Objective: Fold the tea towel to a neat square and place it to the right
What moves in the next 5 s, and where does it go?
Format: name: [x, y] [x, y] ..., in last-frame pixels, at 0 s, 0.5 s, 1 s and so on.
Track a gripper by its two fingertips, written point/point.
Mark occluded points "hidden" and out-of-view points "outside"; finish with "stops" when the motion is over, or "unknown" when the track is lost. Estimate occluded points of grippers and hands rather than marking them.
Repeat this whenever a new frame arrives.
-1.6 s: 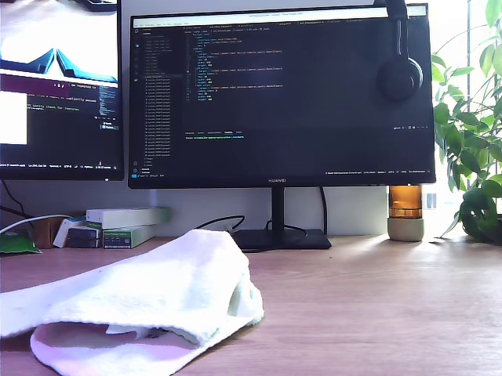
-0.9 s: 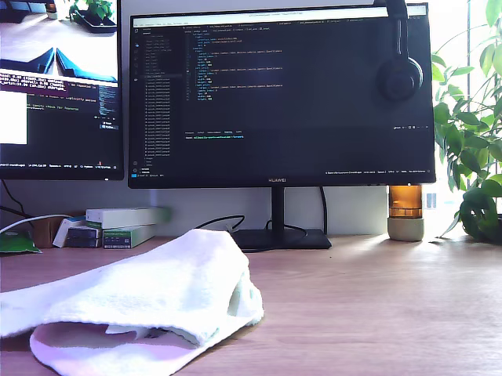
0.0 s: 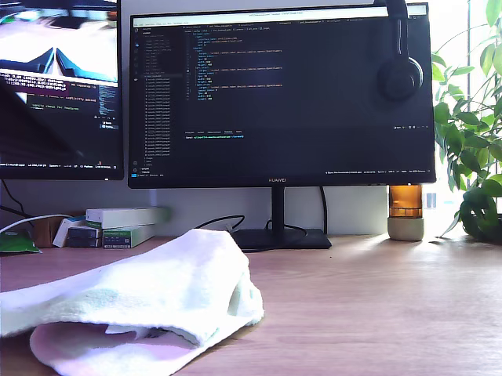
pastel tea towel: [141, 302] [141, 302] [141, 302] [141, 302] [147, 298] [156, 294] [157, 287] [143, 277] [114, 274] [95, 269] [82, 265]
left gripper: [77, 162]/[85, 155] [111, 234]/[123, 214] [146, 305]/[161, 272] [166, 336]/[179, 303] [178, 303]/[188, 280] [190, 254]/[197, 242] [179, 215]/[185, 211] [128, 199]/[134, 195] [60, 204]/[66, 201] [29, 203]/[35, 200] [12, 207]/[19, 204]
right gripper: outside outside [438, 204]/[443, 214] [436, 198]/[441, 209] [421, 231]/[428, 243] [402, 282]/[410, 295] [365, 308]/[374, 320] [296, 294]/[303, 300] [202, 254]/[217, 259] [209, 269]/[225, 274] [213, 276]/[228, 280]

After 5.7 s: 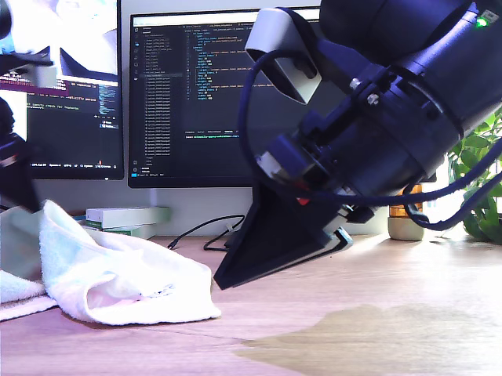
pastel tea towel: [82, 265] [82, 265] [82, 265] [82, 265] [82, 265] [82, 265] [83, 265] [82, 265] [81, 265] [82, 266] [80, 237]
left gripper: [33, 212]/[40, 208] [96, 184]/[102, 178] [103, 185]/[124, 179] [97, 193]/[137, 189] [101, 232]/[143, 235] [97, 264]/[137, 276] [106, 268]/[141, 278] [110, 264]/[139, 272] [104, 262]/[125, 272] [121, 242]/[127, 244] [127, 169]/[136, 170]
right gripper: [217, 284]/[232, 286] [215, 280]/[224, 284] [216, 278]/[223, 282] [217, 277]/[224, 281] [220, 281]/[227, 285] [222, 283]/[229, 287] [221, 281]/[228, 286] [220, 280]/[227, 285] [220, 280]/[227, 285] [198, 291]/[206, 296] [178, 246]/[187, 250]

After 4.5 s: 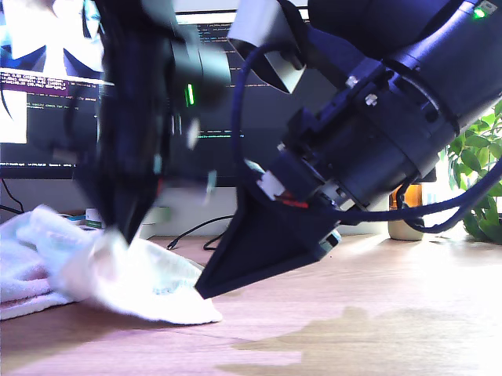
pastel tea towel: [82, 266] [80, 237] [85, 230] [91, 222] [92, 215] [93, 208] stops
left gripper: [121, 242]/[127, 244] [127, 169]/[136, 170] [138, 155]/[147, 154] [149, 141]/[158, 139] [147, 121]/[156, 118] [145, 100]/[155, 97] [148, 100]/[157, 99] [151, 100]/[160, 101] [154, 100]/[163, 102] [156, 100]/[164, 101] [143, 102]/[154, 104]
right gripper: [198, 291]/[206, 296] [178, 246]/[187, 250] [163, 223]/[171, 227] [148, 201]/[156, 204] [158, 219]/[171, 217] [169, 237]/[185, 230] [175, 221]/[192, 213] [182, 205]/[198, 195] [184, 215]/[200, 196] [184, 251]/[198, 217] [200, 237]/[205, 211]

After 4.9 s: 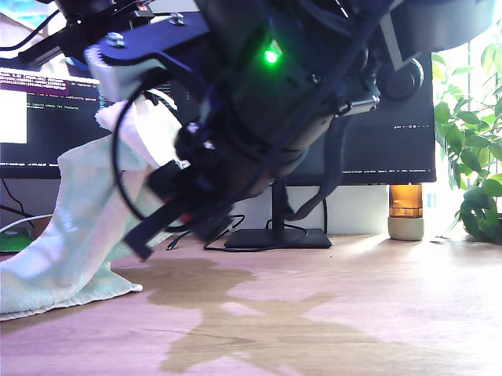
pastel tea towel: [94, 207] [96, 214] [93, 251] [101, 272] [113, 252] [118, 232] [122, 219] [122, 219] [122, 219] [122, 223] [117, 189]
left gripper: [147, 101]/[157, 103] [126, 108]/[141, 108] [101, 117]/[123, 114] [82, 114]/[105, 110] [82, 122]/[102, 117] [92, 148]/[107, 138] [103, 169]/[121, 158] [118, 184]/[150, 178] [133, 200]/[179, 198] [132, 220]/[147, 217] [118, 125]/[126, 121]
right gripper: [201, 239]/[206, 210] [197, 231]/[205, 214] [199, 226]/[206, 218] [190, 197]/[197, 194] [178, 156]/[185, 156] [173, 126]/[179, 127] [170, 108]/[176, 110] [171, 108]/[177, 109] [171, 107]/[177, 109] [192, 120]/[197, 122] [212, 114]/[218, 115]

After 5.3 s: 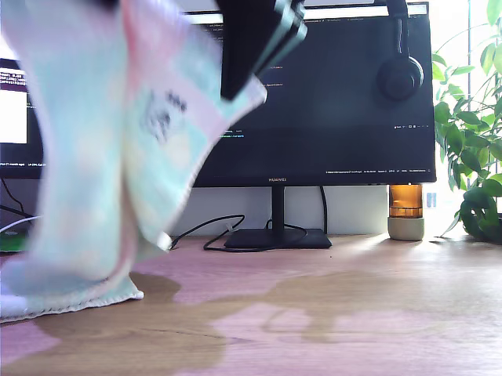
pastel tea towel: [118, 149] [141, 141] [145, 153] [158, 145] [171, 136] [203, 92] [212, 116] [213, 143] [200, 186] [182, 182] [210, 198]
left gripper: [107, 8]/[115, 5] [134, 2]/[142, 0] outside outside outside outside [163, 62]/[169, 59] [183, 70]/[188, 67] [166, 125]/[172, 121] [146, 109]/[153, 104] [126, 144]/[137, 139]
right gripper: [224, 97]/[231, 99] outside outside outside [239, 9]/[245, 7] outside [246, 8]/[252, 8] [260, 56]/[265, 55] [270, 128]/[275, 128] [281, 150]/[287, 150] [379, 164]/[389, 163]

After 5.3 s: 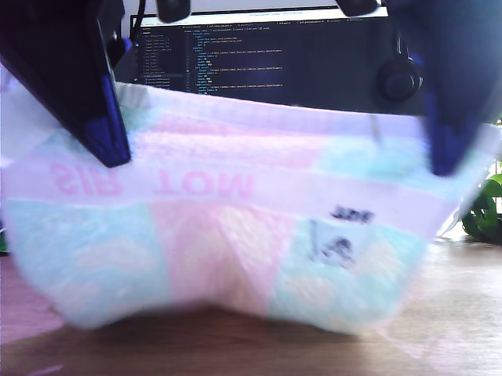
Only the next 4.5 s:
pastel tea towel: [227, 208] [222, 237] [235, 259] [248, 277] [251, 284] [251, 286] [251, 288] [251, 289] [251, 290] [257, 290]
left gripper: [115, 165]/[127, 161] [35, 228]/[52, 224] outside outside outside [38, 110]/[50, 104] [49, 136]/[67, 113] [80, 166]/[115, 128] [94, 177]/[140, 136] [40, 326]/[58, 308]
right gripper: [438, 173]/[450, 172] [493, 171]/[500, 168] outside outside outside [500, 186]/[500, 183] [496, 191]/[500, 187] [488, 191]/[500, 189] [484, 190]/[498, 188] [476, 190]/[492, 189]

